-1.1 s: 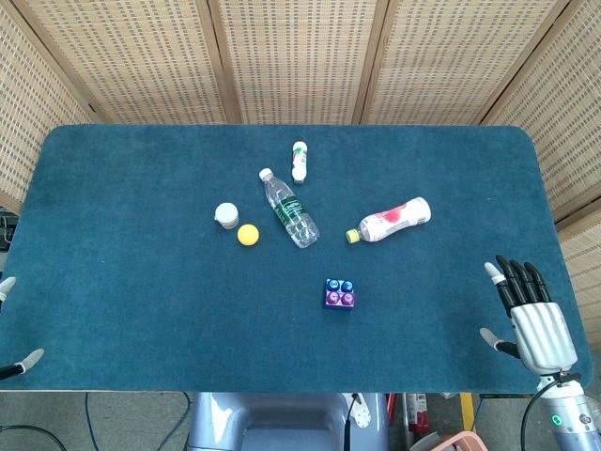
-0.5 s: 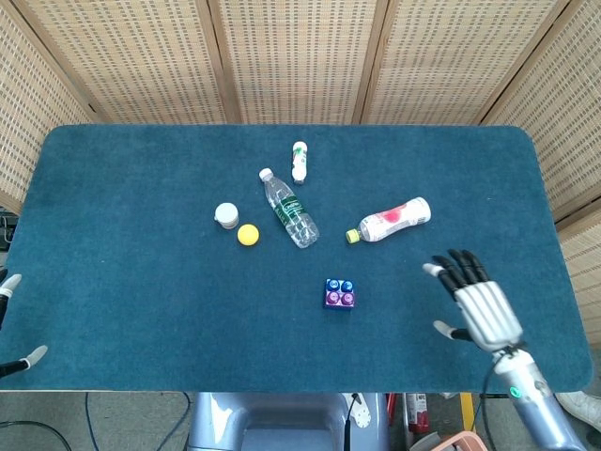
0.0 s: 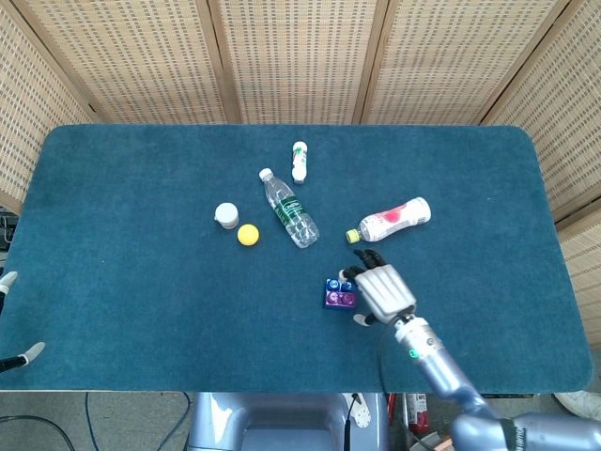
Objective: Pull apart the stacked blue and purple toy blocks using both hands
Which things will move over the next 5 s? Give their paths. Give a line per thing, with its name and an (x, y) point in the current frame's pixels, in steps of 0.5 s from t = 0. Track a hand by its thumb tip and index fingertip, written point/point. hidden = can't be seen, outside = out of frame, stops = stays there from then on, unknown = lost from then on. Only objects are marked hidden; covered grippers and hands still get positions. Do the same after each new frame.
blue toy block: (339, 293) (339, 293) (339, 293) (338, 292) (323, 280) (295, 256) (270, 258) (258, 260) (249, 263) stops
purple toy block: (340, 299) (340, 299) (340, 299) (337, 298) (323, 286) (303, 262) (281, 262) (269, 263) (260, 266) stops
left robot hand: (43, 344)/(16, 273) (43, 344)/(16, 273) (43, 344)/(16, 273) (44, 344)/(18, 273) (66, 328)/(48, 257) (116, 291)/(116, 218) (177, 283)/(193, 211) (213, 275)/(232, 206) (235, 278)/(254, 219) (240, 284)/(256, 233) (246, 289)/(260, 240)
right robot hand: (355, 318)/(341, 278) (333, 317)/(321, 282) (336, 313)/(327, 287) (334, 310)/(329, 288) (318, 296)/(319, 275) (298, 272)/(302, 250) (279, 272)/(285, 250) (266, 270)/(274, 250) (256, 272)/(264, 252) stops

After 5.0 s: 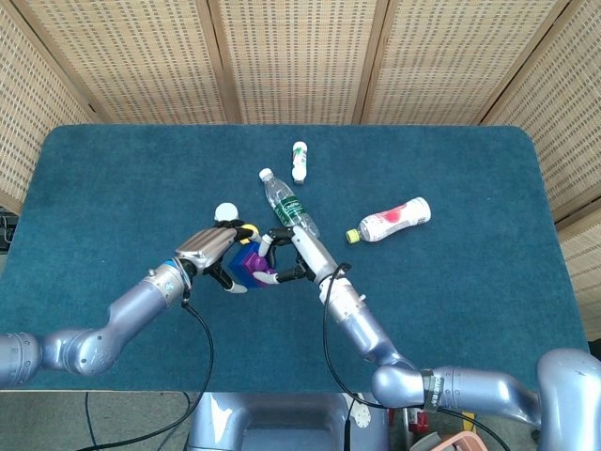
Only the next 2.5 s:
blue toy block: (246, 265) (246, 264) (235, 259) (190, 250) (148, 254) (149, 270)
purple toy block: (258, 268) (259, 267) (265, 262) (292, 263) (325, 280) (333, 288)
left robot hand: (246, 289)/(260, 240) (248, 284)/(257, 239) (237, 280)/(244, 234) (188, 271)/(195, 228) (138, 270)/(148, 219) (128, 277)/(140, 213)
right robot hand: (254, 274)/(261, 254) (256, 274)/(263, 253) (265, 269)/(272, 249) (291, 271)/(297, 251) (329, 290)/(323, 258) (347, 299)/(328, 248)

